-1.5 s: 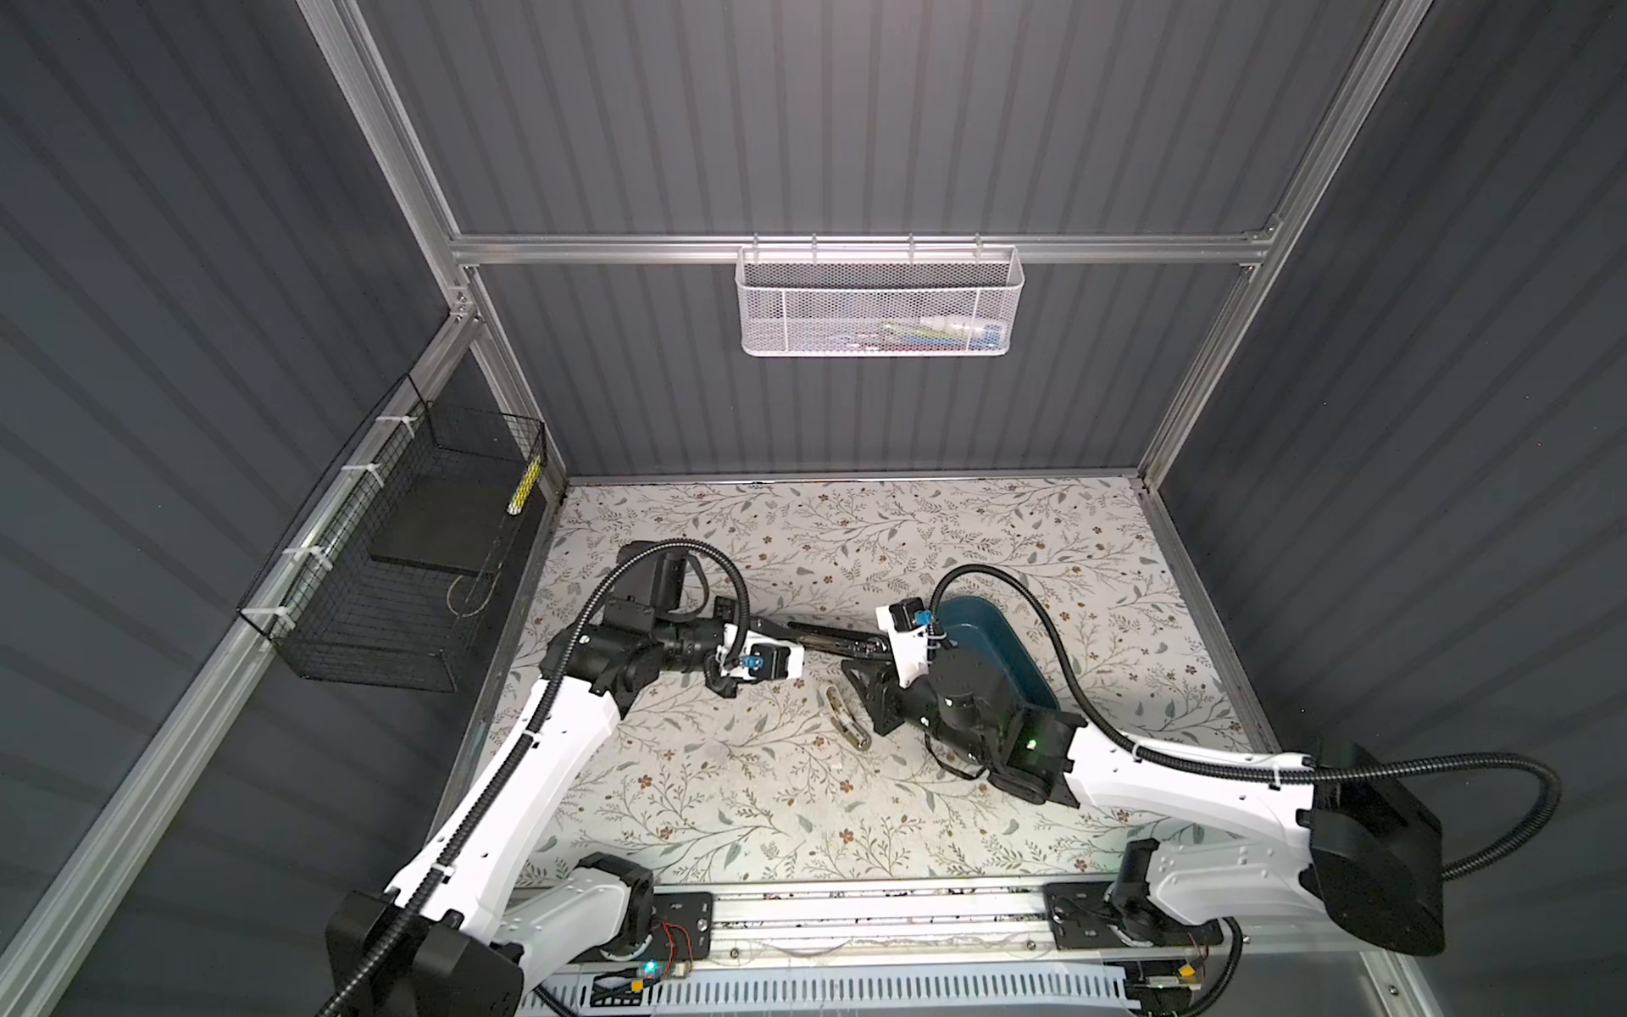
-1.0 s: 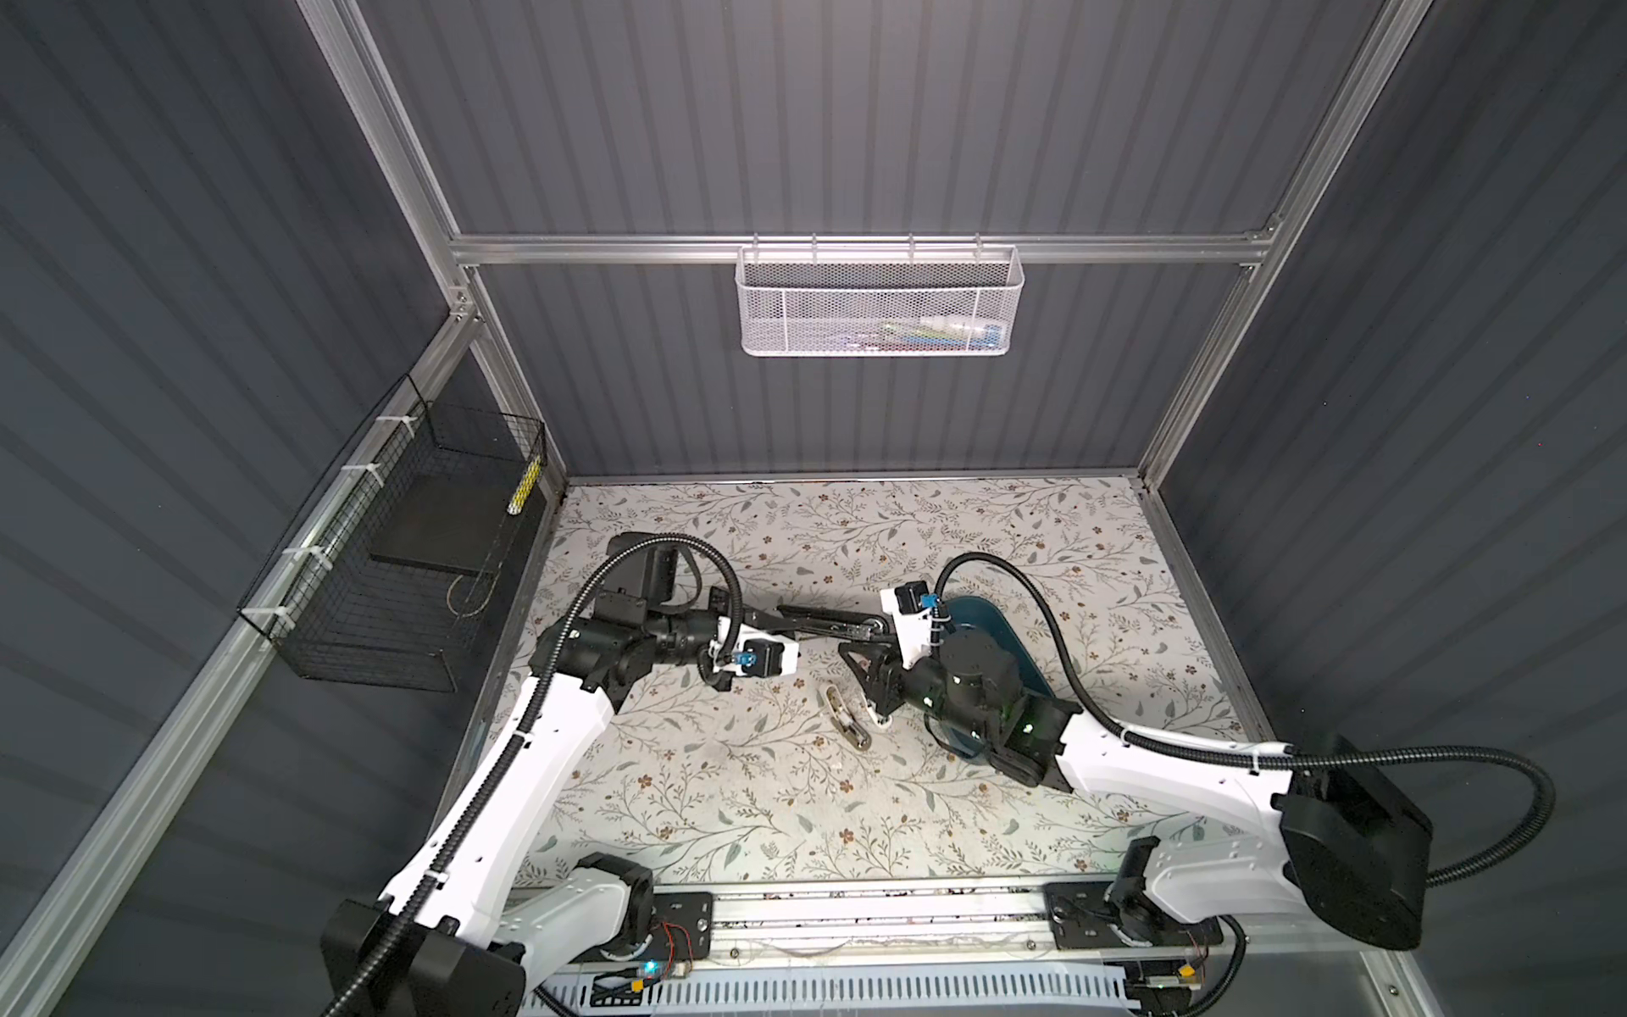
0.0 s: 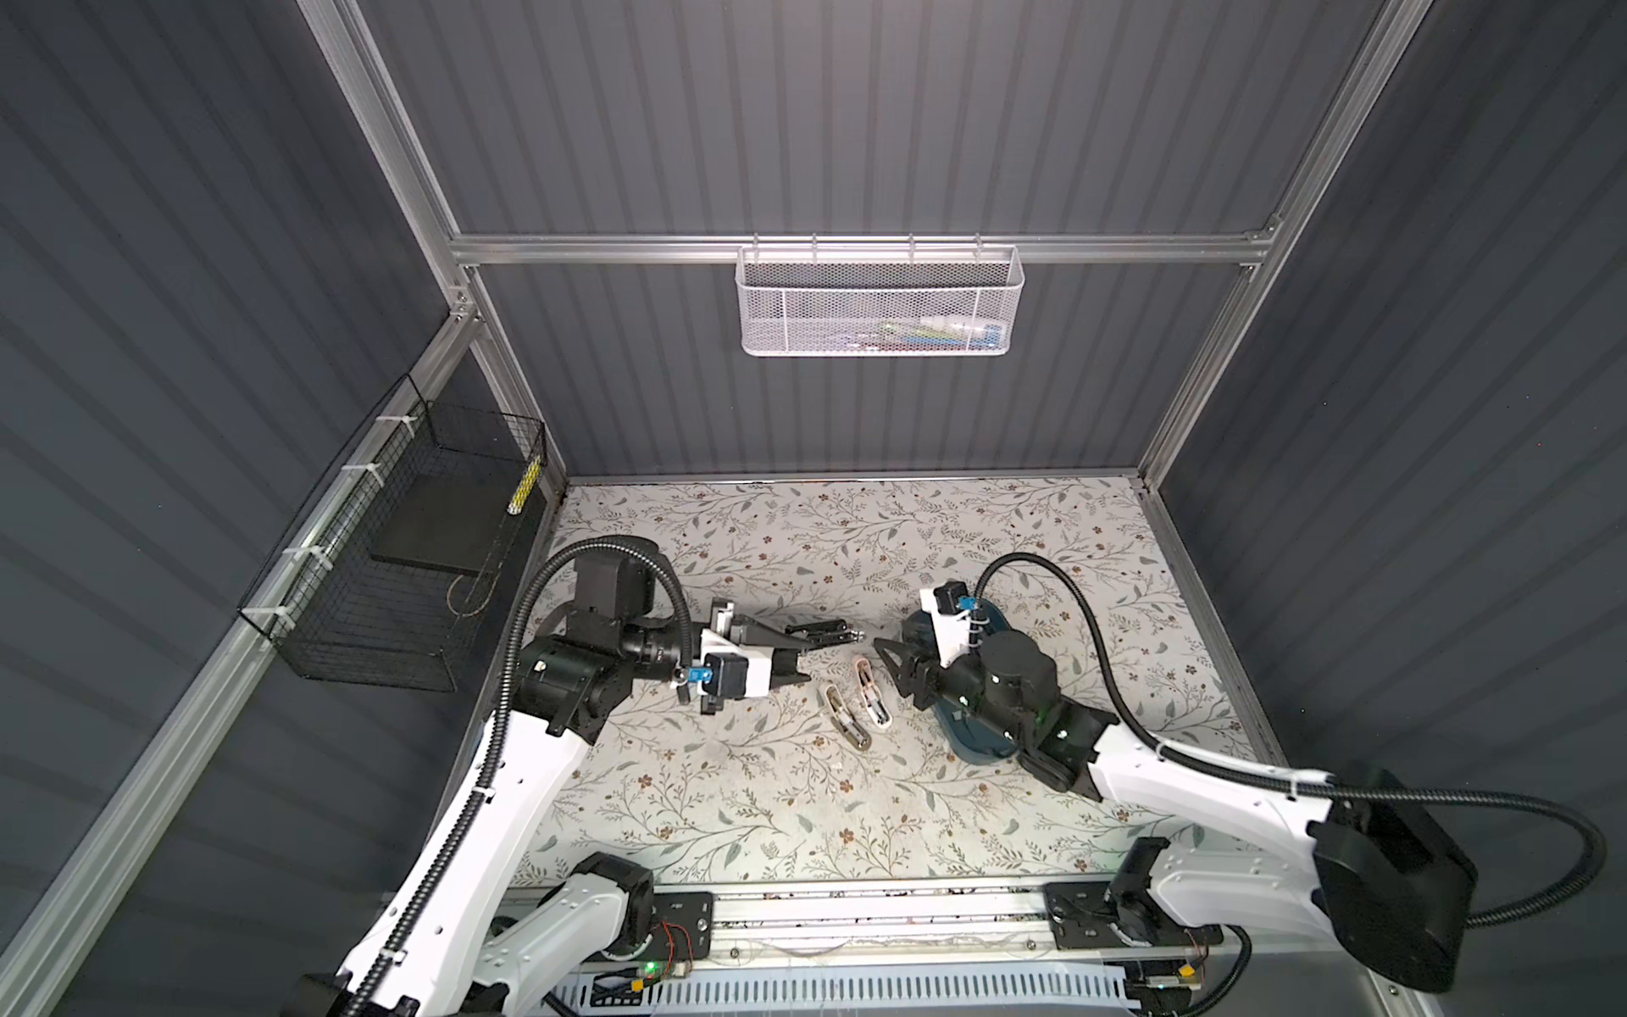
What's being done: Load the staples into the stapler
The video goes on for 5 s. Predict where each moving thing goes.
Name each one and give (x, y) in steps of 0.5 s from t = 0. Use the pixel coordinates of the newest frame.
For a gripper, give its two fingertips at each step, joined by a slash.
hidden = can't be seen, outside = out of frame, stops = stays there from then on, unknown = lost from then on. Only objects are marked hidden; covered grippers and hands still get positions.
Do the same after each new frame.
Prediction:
long black stapler: (813, 636) (813, 647) (813, 659) (815, 668) (815, 673) (798, 686) (781, 708) (783, 722) stops
robot's left gripper: (812, 647)/(809, 674) (818, 637)/(815, 664) (819, 647)/(815, 676) (819, 652)/(814, 681) (806, 586)/(811, 625) (702, 501)/(740, 535) (680, 490)/(724, 521) (693, 491)/(737, 525) (685, 460)/(759, 507) (674, 478)/(746, 477) (669, 644)/(733, 628)
robot's right gripper: (875, 641)/(902, 626) (838, 701)/(877, 638) (800, 675)/(832, 620) (798, 677)/(809, 652) (801, 669)/(818, 653) (788, 702)/(807, 692) (761, 704)/(779, 695) (770, 712)/(787, 704) (762, 712)/(786, 702) (788, 692)/(831, 675) (910, 662)/(947, 654)

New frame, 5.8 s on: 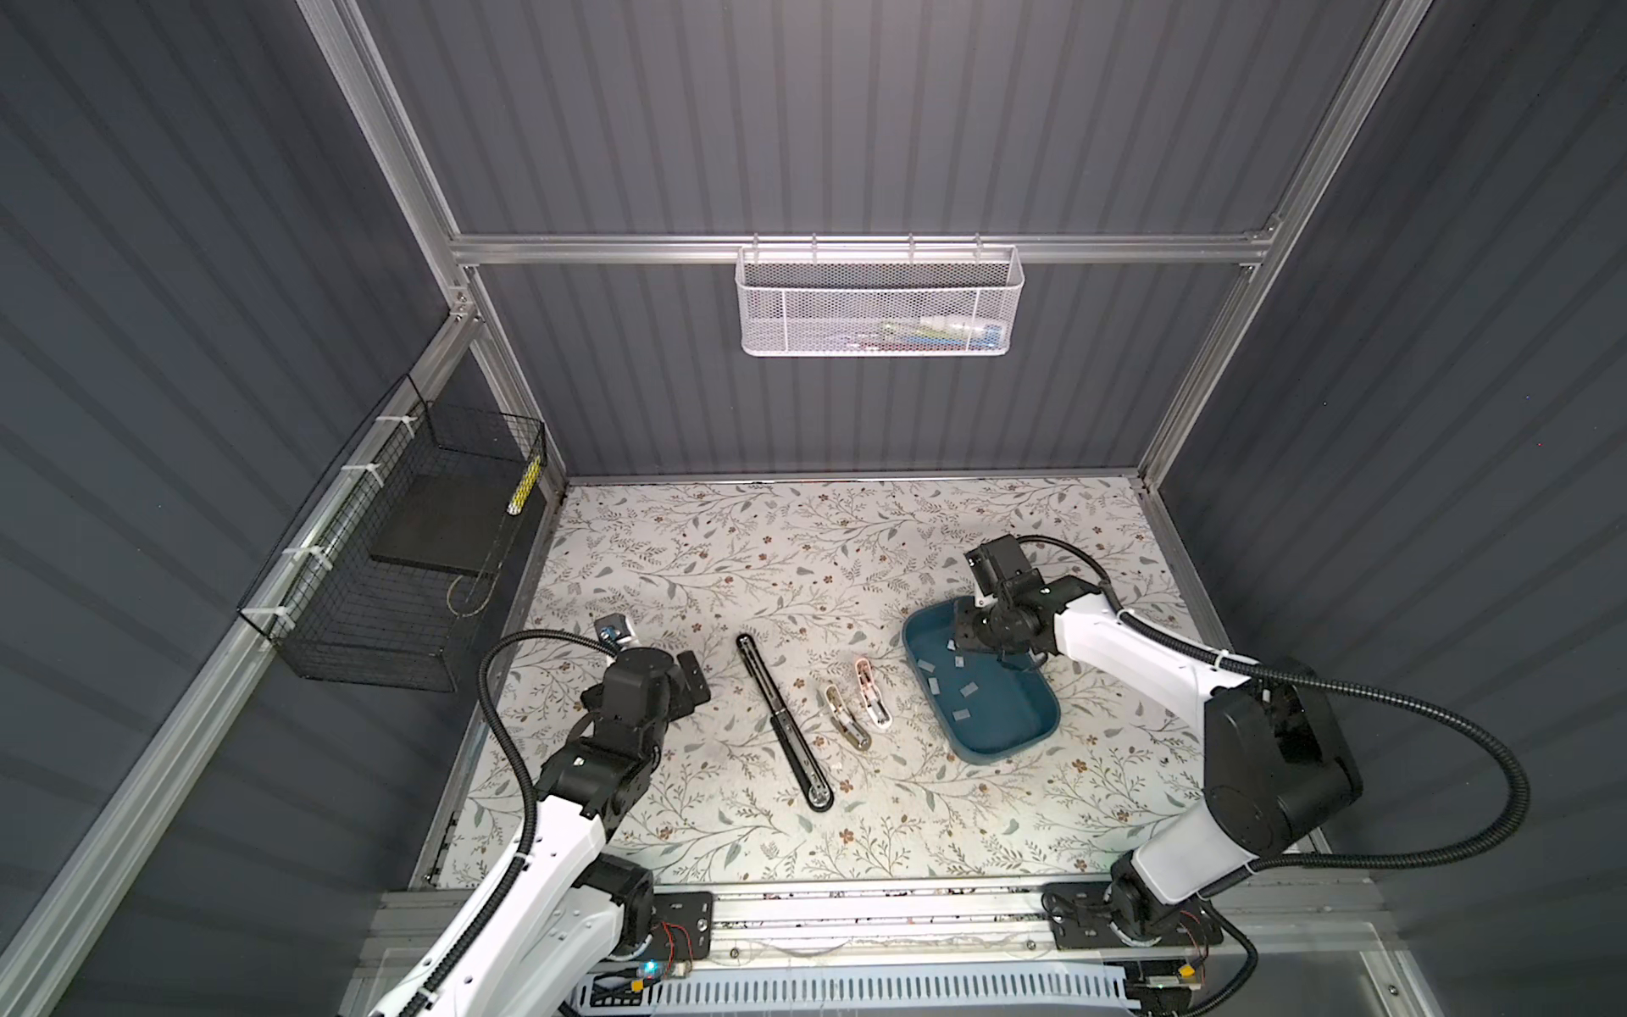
robot's right gripper: (953, 633)/(976, 635) (951, 636)/(972, 637) (948, 657)/(966, 657) (951, 658)/(966, 658) (949, 657)/(965, 657) (951, 655)/(960, 655) (952, 654)/(959, 654) (954, 635)/(960, 634) (931, 647)/(937, 646) (877, 676)/(882, 674) (815, 729)/(820, 725)

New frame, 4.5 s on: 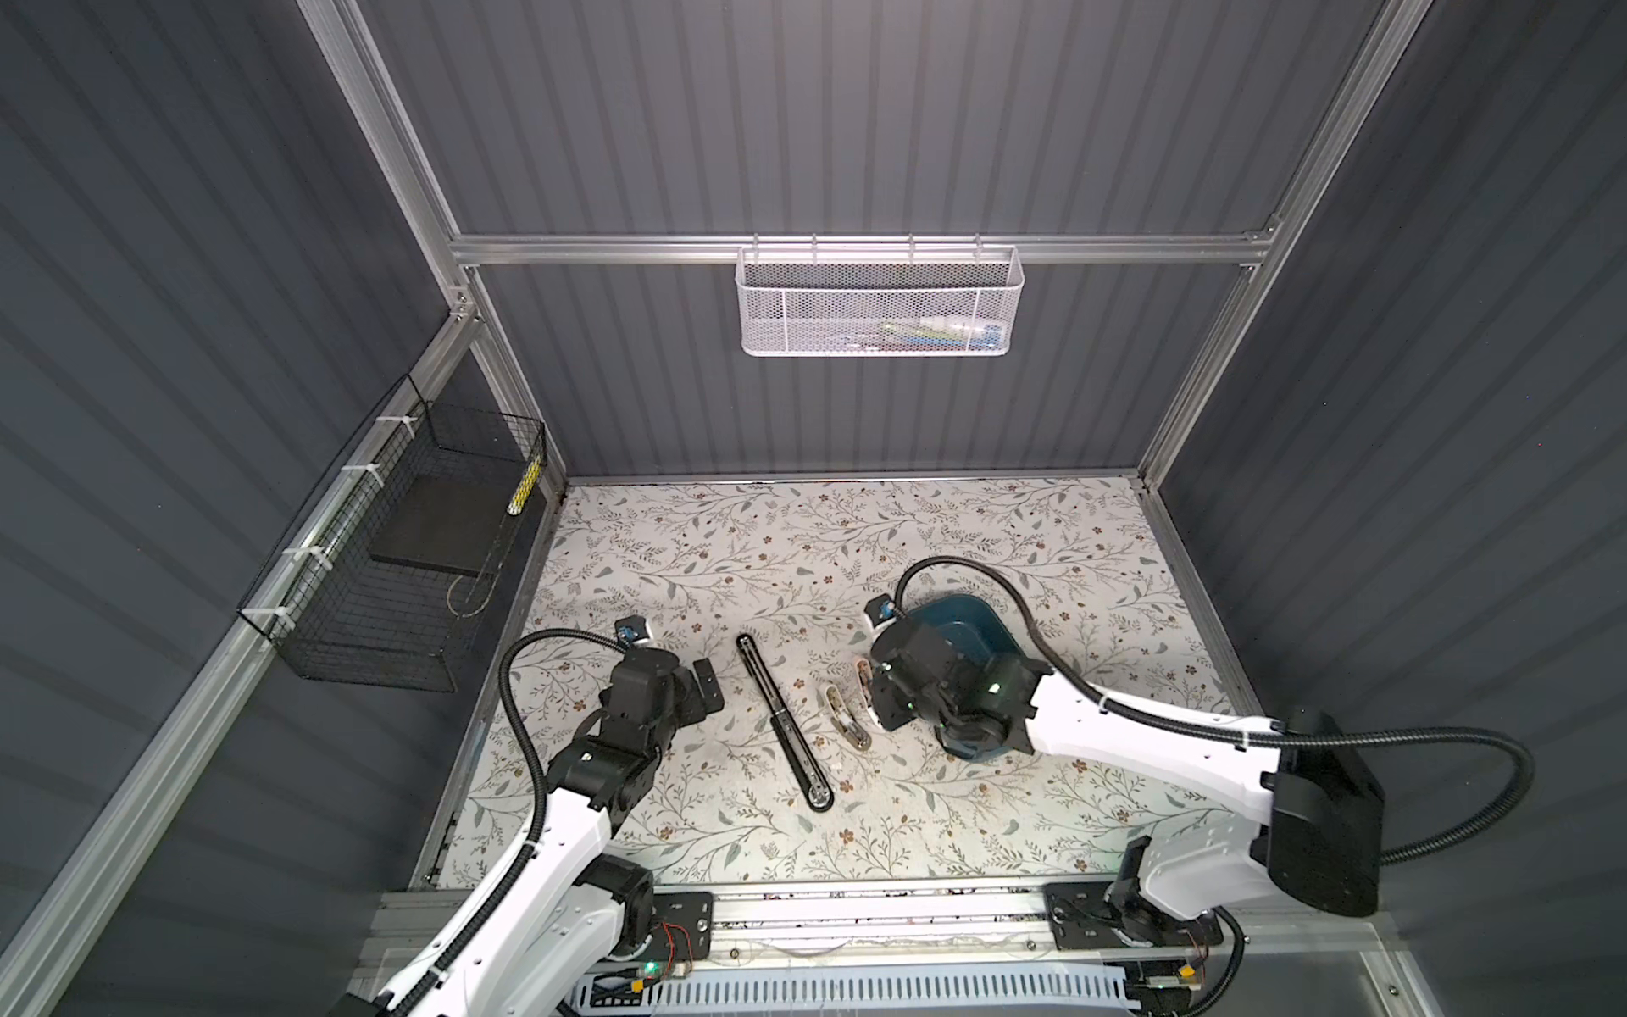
robot's right gripper: (877, 676)/(882, 673) (815, 729)/(820, 725) (802, 738)/(807, 734) (806, 753)/(811, 749) (801, 756)/(806, 752) (803, 759)/(808, 756) (803, 760)/(808, 756) (798, 771)/(804, 767) (798, 773)/(803, 769) (798, 778)/(811, 771) (800, 786)/(822, 772)

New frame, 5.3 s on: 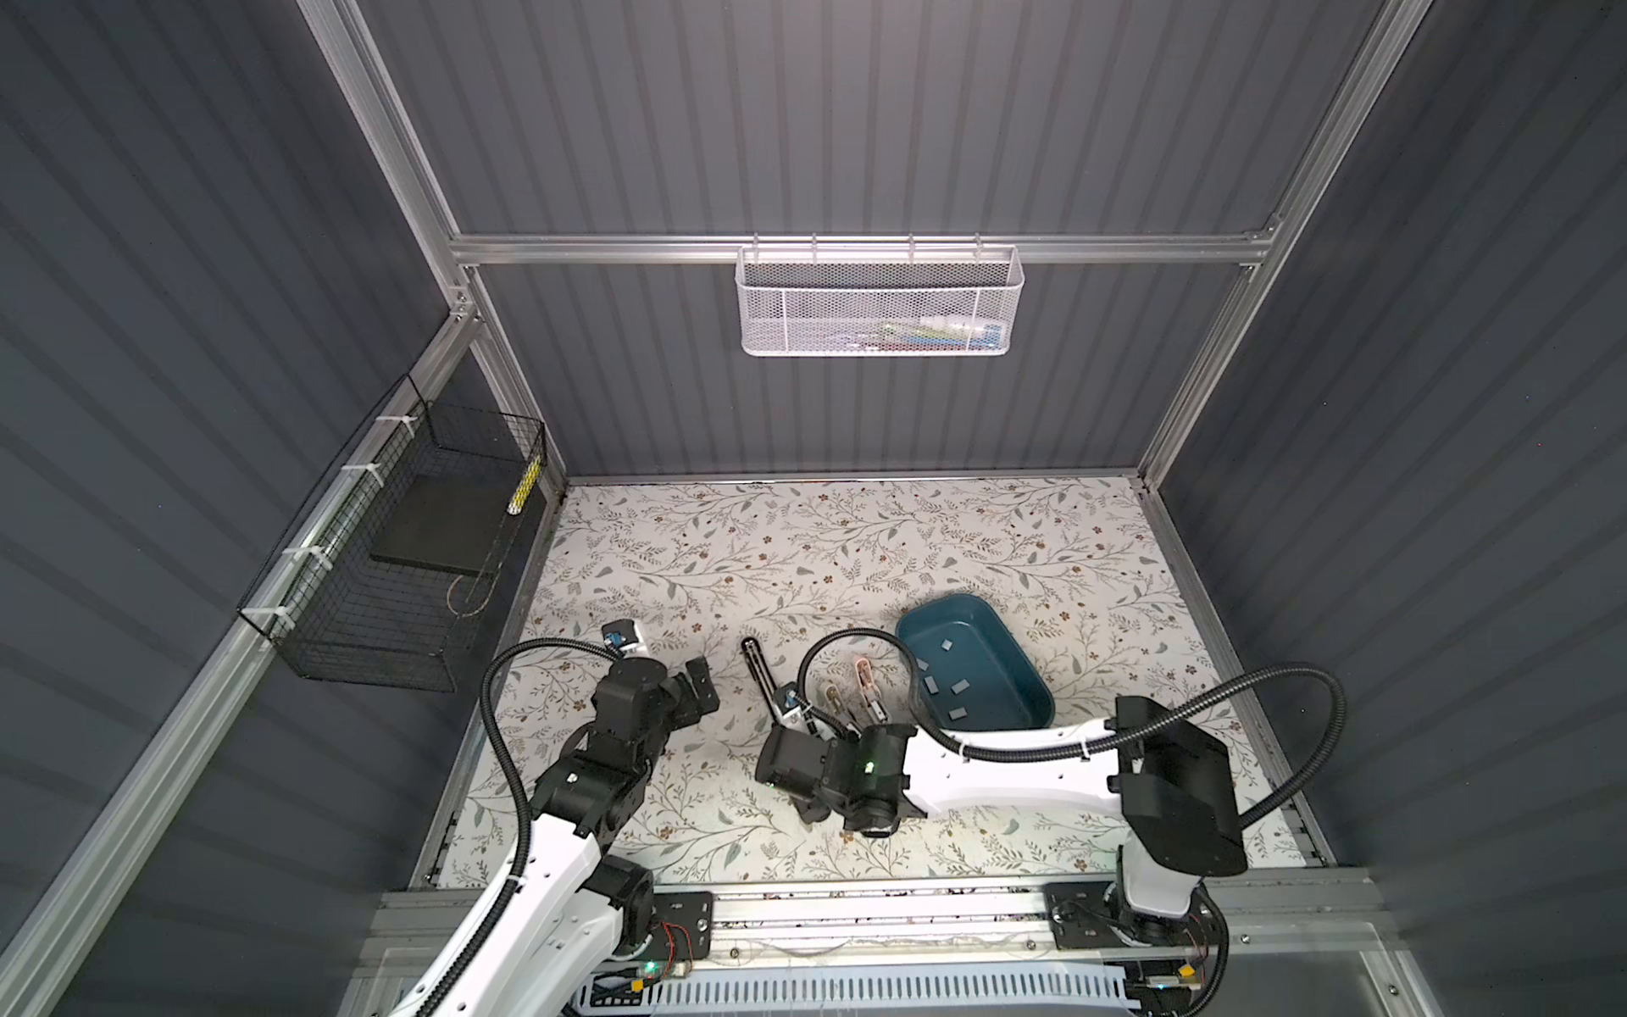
robot's right gripper: (798, 772)/(819, 758) (800, 762)/(814, 753) (807, 770)/(816, 765) (807, 778)/(812, 775) (816, 780)/(826, 774) (855, 708)/(878, 697) (956, 658)/(985, 653) (954, 672)/(979, 669) (950, 639)/(968, 641) (958, 673)/(977, 678) (947, 686)/(966, 691)

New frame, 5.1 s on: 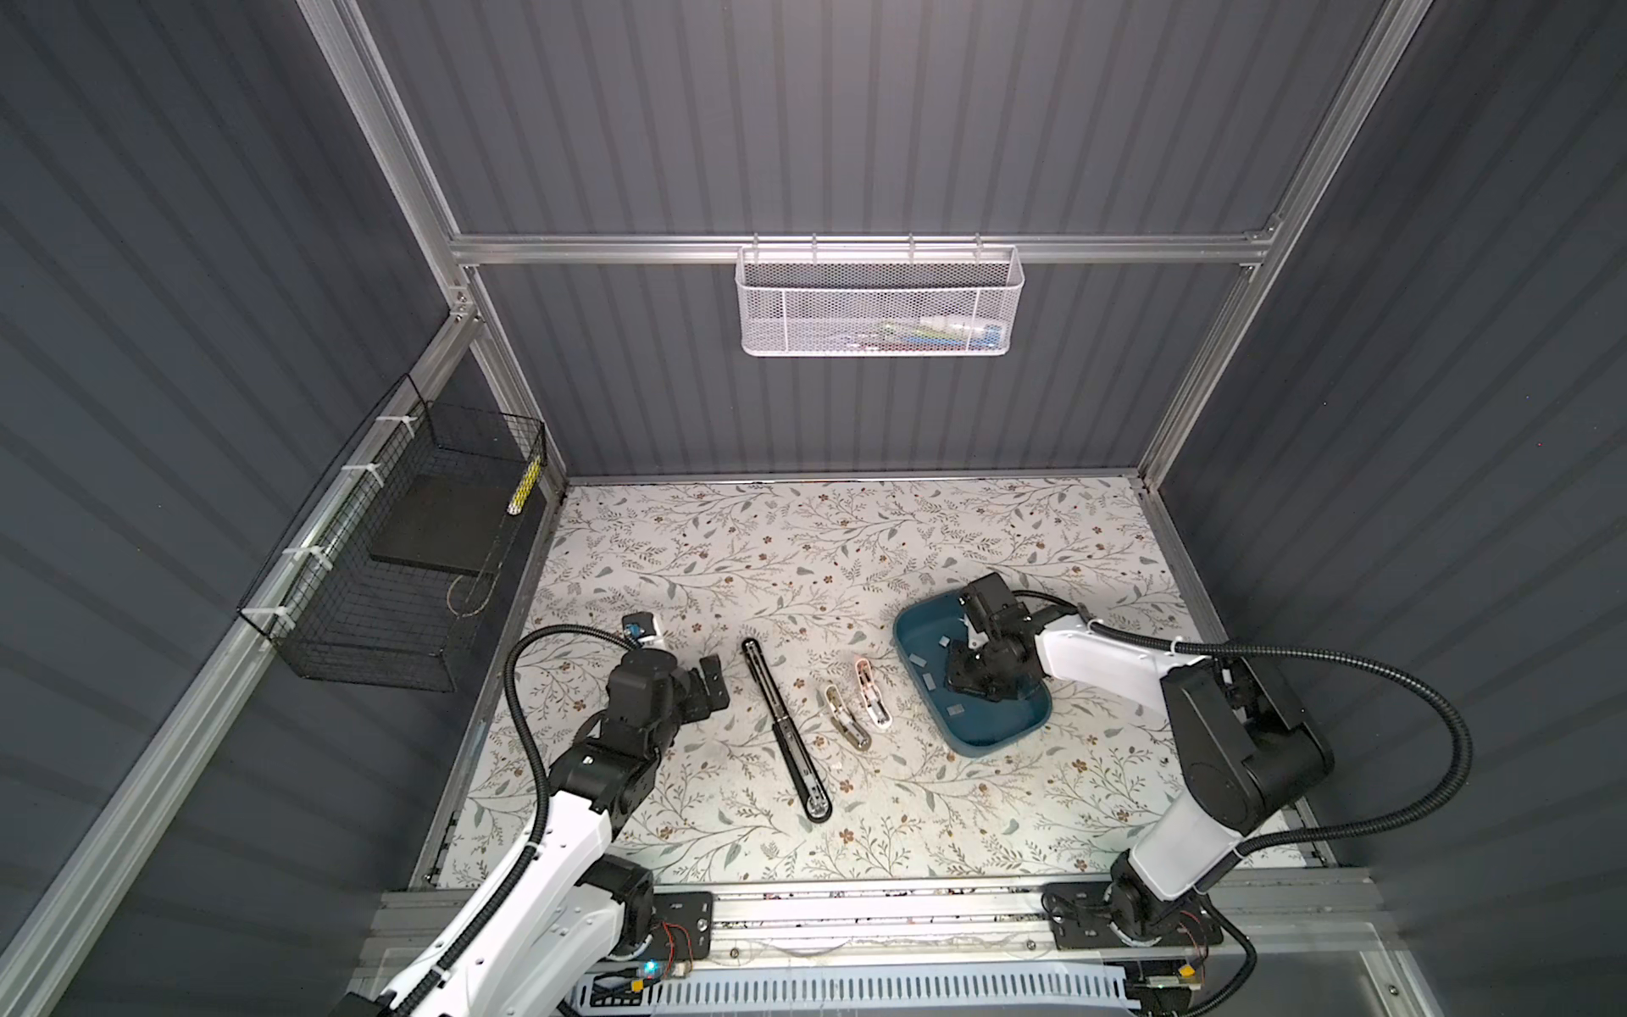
teal plastic tray: (971, 671) (972, 660) (973, 650) (976, 641) (979, 638) (978, 637) stops
robot's right gripper: (946, 683)/(965, 688) (949, 675)/(962, 677) (956, 663)/(965, 663) (954, 653)/(969, 653) (959, 640)/(979, 641) (961, 645)/(979, 646) (959, 644)/(970, 645) (959, 641)/(966, 641) (962, 617)/(967, 618) (959, 613)/(965, 613) (904, 658)/(908, 655)

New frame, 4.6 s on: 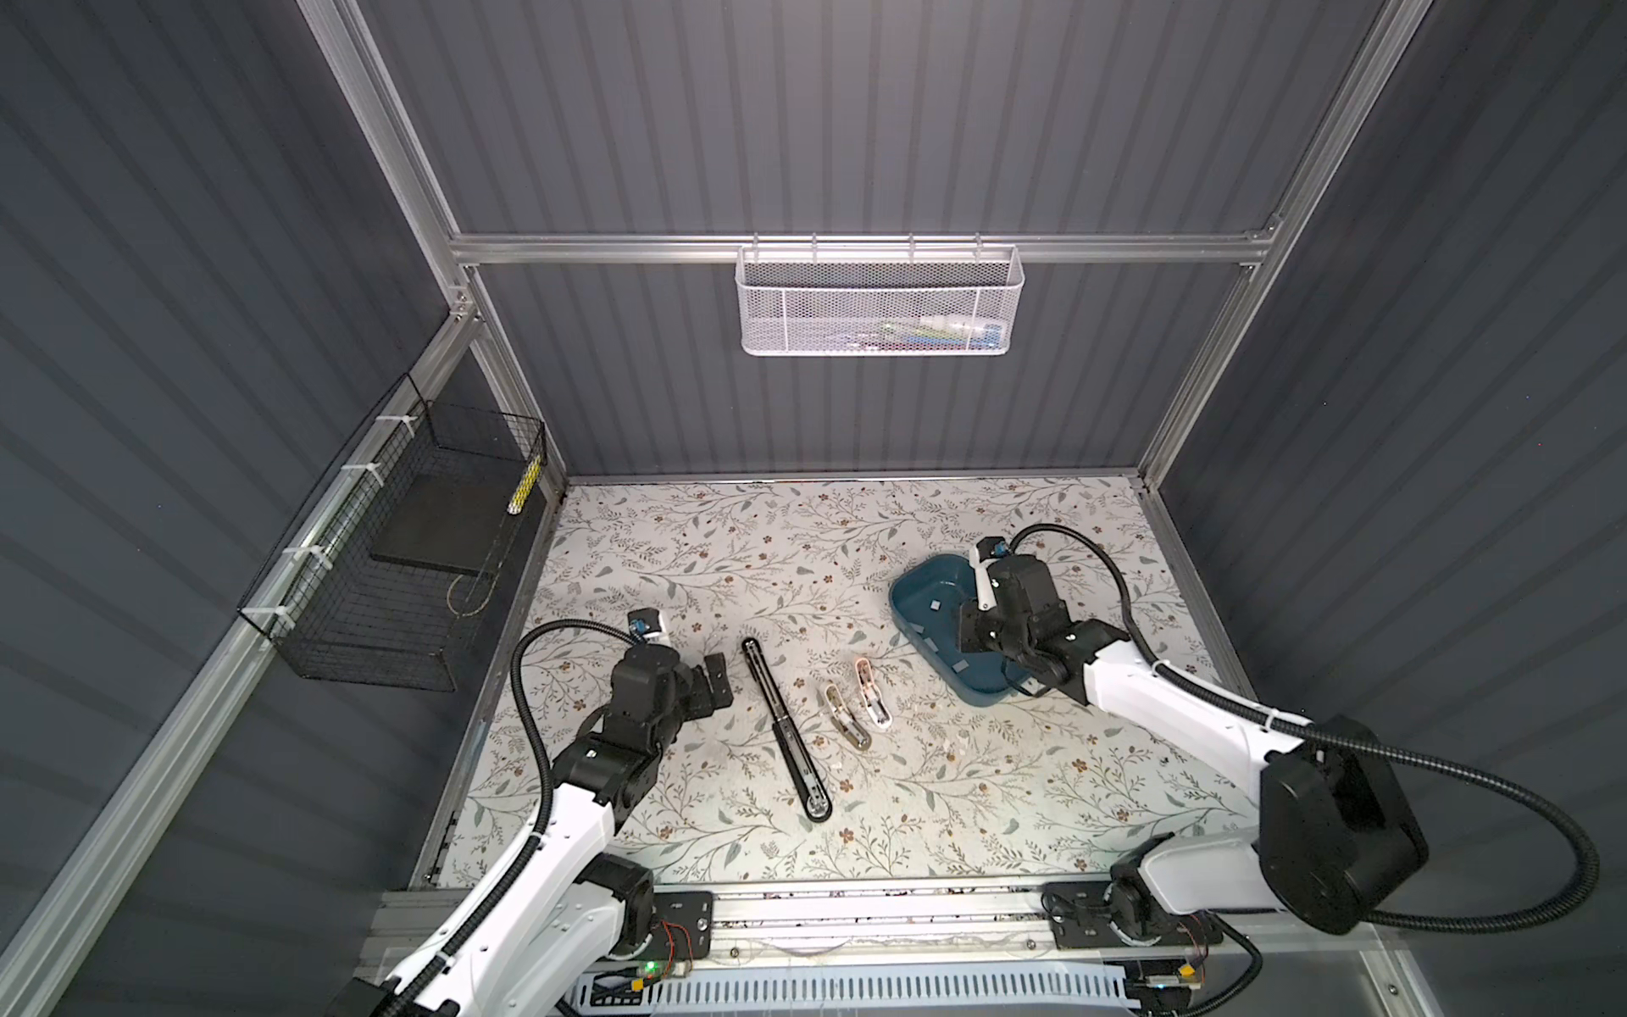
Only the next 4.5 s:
robot's right gripper: (954, 613)/(959, 613) (898, 668)/(902, 665) (902, 707)/(907, 703) (878, 721)/(882, 717) (854, 721)/(857, 717) stops

